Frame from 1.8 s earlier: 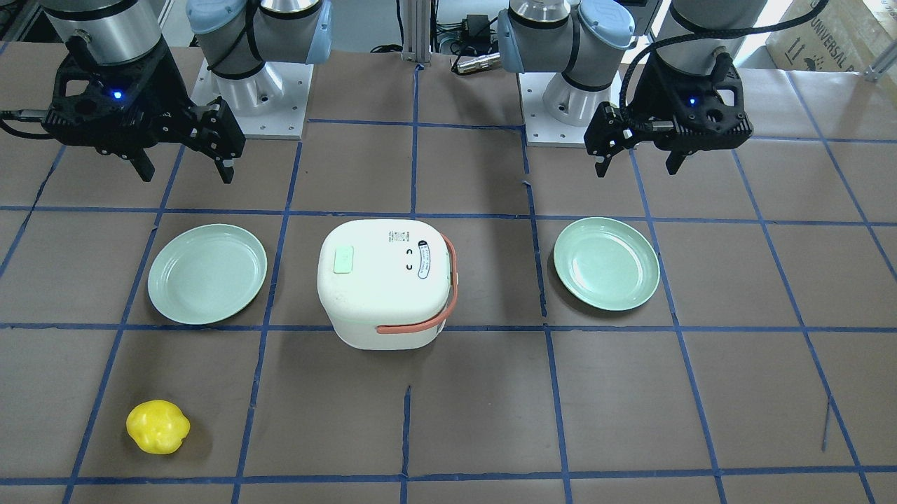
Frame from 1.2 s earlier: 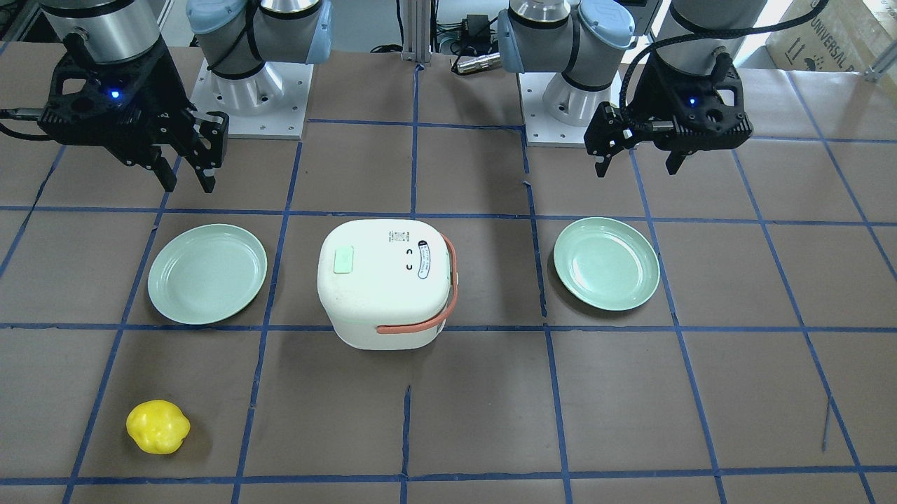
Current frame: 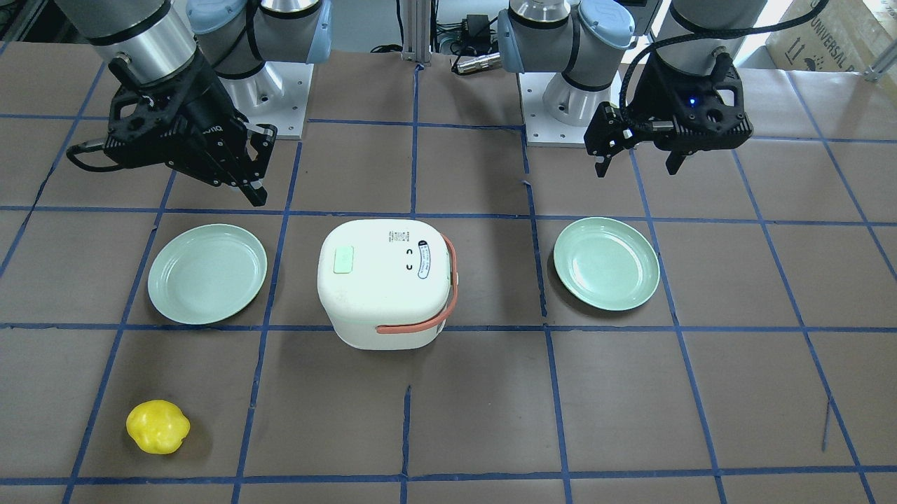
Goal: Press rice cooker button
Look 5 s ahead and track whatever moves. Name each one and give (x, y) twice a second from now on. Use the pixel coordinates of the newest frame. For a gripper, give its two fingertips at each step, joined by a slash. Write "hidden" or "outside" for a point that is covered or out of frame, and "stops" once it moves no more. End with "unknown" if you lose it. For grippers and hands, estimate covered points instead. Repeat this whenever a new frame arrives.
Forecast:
robot's right gripper: (264, 205)/(263, 205) (300, 219)/(300, 219) (324, 244)/(324, 244) (345, 267)/(344, 267) (344, 271)/(343, 271) (343, 271)/(343, 271) (343, 272)/(342, 272) (343, 273)/(342, 273) (338, 276)/(338, 276) stops

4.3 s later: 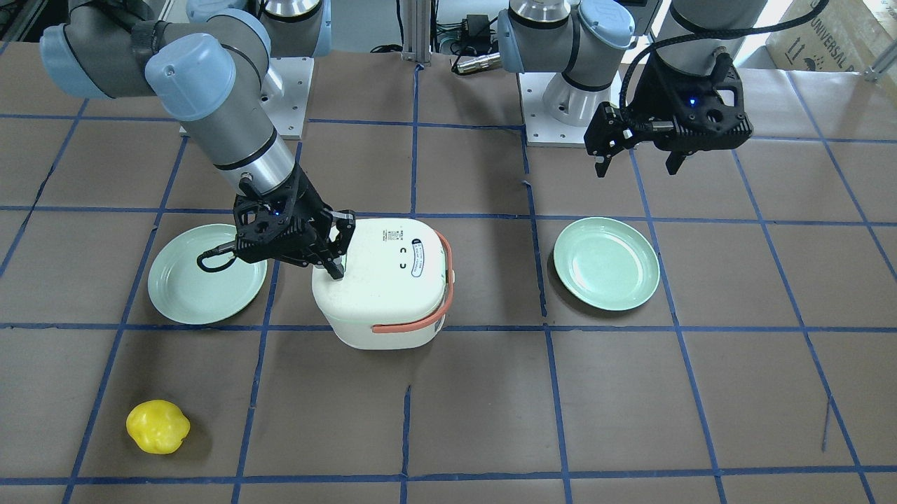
robot's right gripper: (338, 276)/(337, 276) (341, 273)/(337, 274) (349, 262)/(323, 269) (330, 225)/(265, 235) (272, 213)/(194, 216) (247, 209)/(167, 210) (223, 180)/(150, 176) (217, 186)/(144, 181) (226, 187)/(155, 185) (233, 202)/(161, 202) (251, 199)/(177, 202)

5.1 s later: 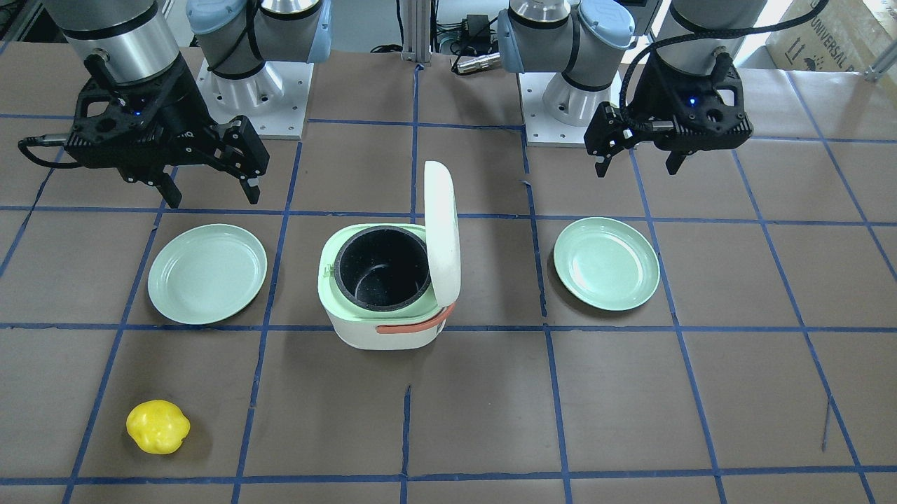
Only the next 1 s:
robot's right gripper: (250, 199)/(176, 202) (231, 206)/(154, 205) (227, 208)/(151, 206)

